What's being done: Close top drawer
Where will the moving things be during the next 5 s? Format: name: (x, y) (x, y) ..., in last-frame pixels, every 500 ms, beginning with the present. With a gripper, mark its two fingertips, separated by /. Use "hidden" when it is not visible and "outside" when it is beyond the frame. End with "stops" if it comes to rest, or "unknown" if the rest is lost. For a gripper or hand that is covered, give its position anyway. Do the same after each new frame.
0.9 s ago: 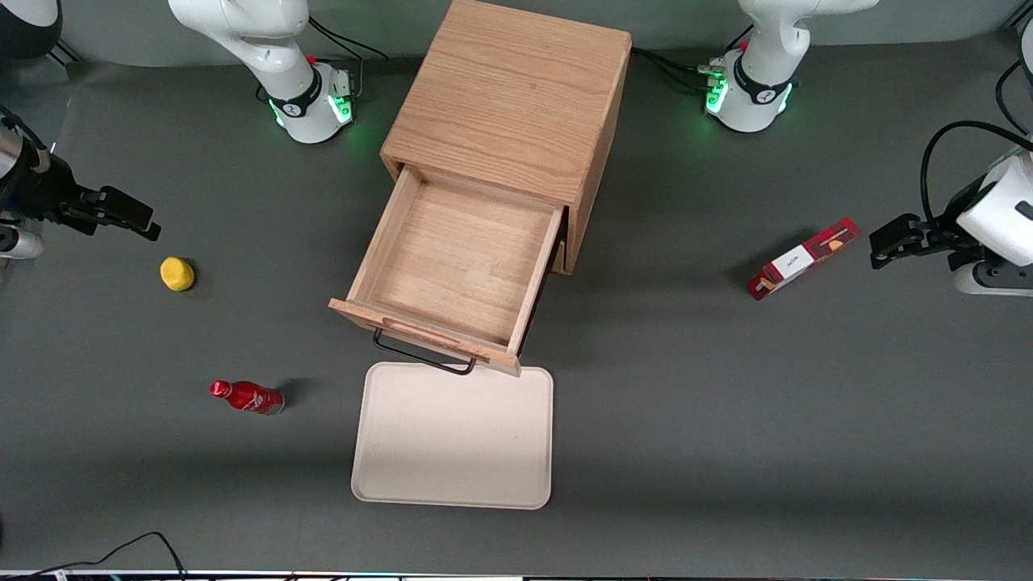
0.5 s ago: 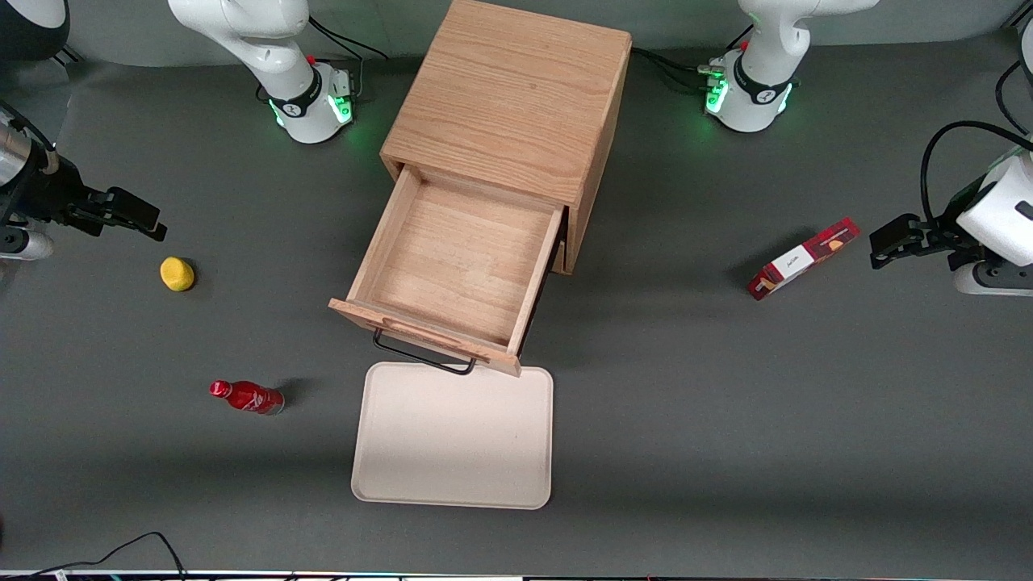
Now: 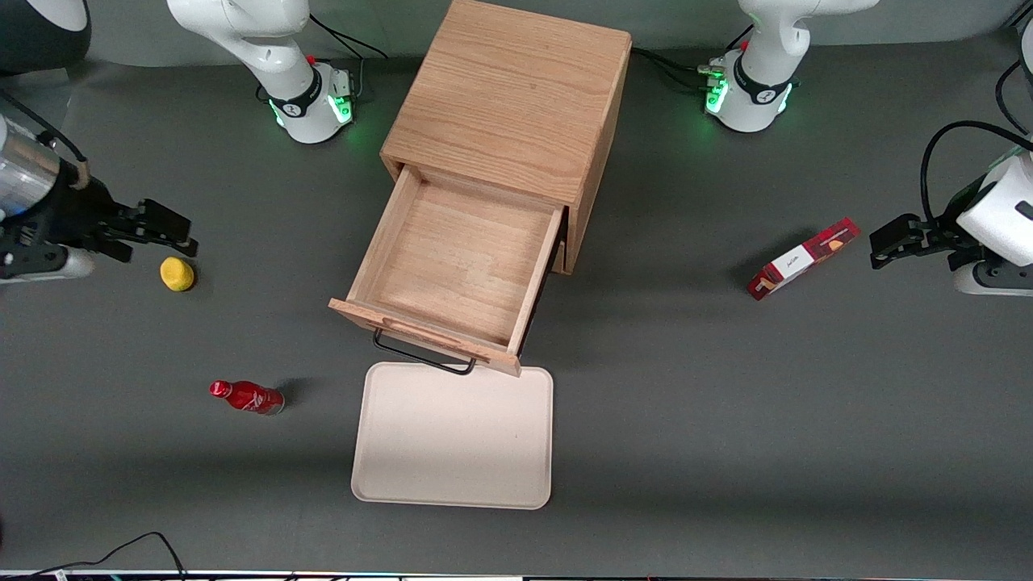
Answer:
wooden top drawer: (454, 265) (454, 265) (454, 265) (454, 265) (454, 265) (454, 265) (454, 265) (457, 257) (463, 239) (473, 211) (483, 184)
gripper: (136, 259)/(197, 253) (239, 327)/(296, 299) (335, 384)/(380, 345) (377, 390)/(411, 344) (381, 394)/(413, 349) (386, 395)/(417, 351) (389, 393)/(418, 350) (392, 390)/(421, 347) (405, 373)/(433, 329) (415, 347)/(441, 303) (427, 323)/(451, 278)

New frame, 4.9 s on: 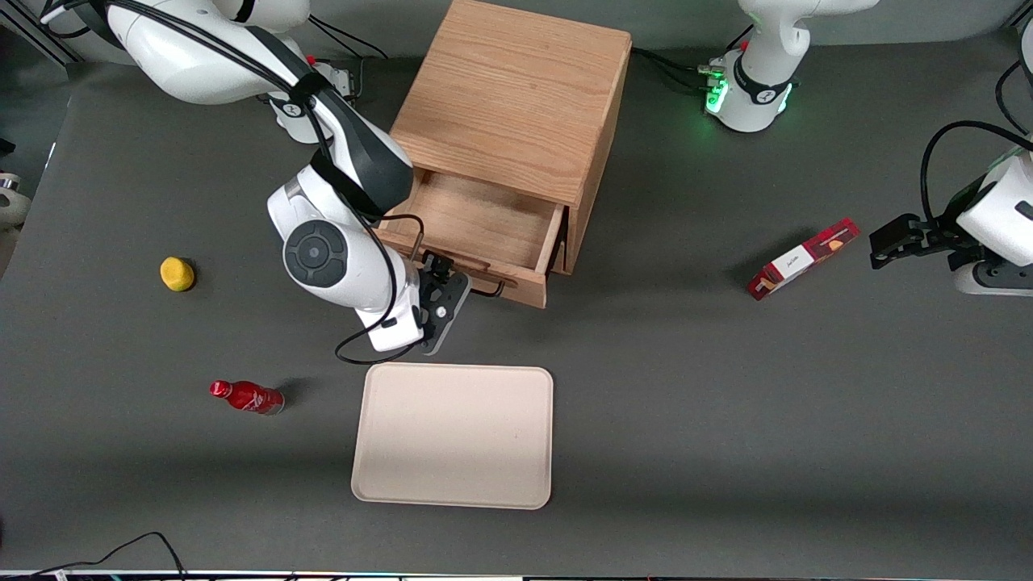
wooden top drawer: (481, 190) (488, 169) (496, 148) (502, 131) stops
gripper: (425, 328)/(449, 282) (436, 309)/(458, 264) (455, 284)/(474, 238) (463, 266)/(481, 221) (462, 266)/(480, 220) (454, 259)/(473, 213) (447, 253)/(469, 205) (361, 280)/(398, 230) (191, 289)/(249, 261) (82, 249)/(145, 241) (103, 230)/(163, 232)

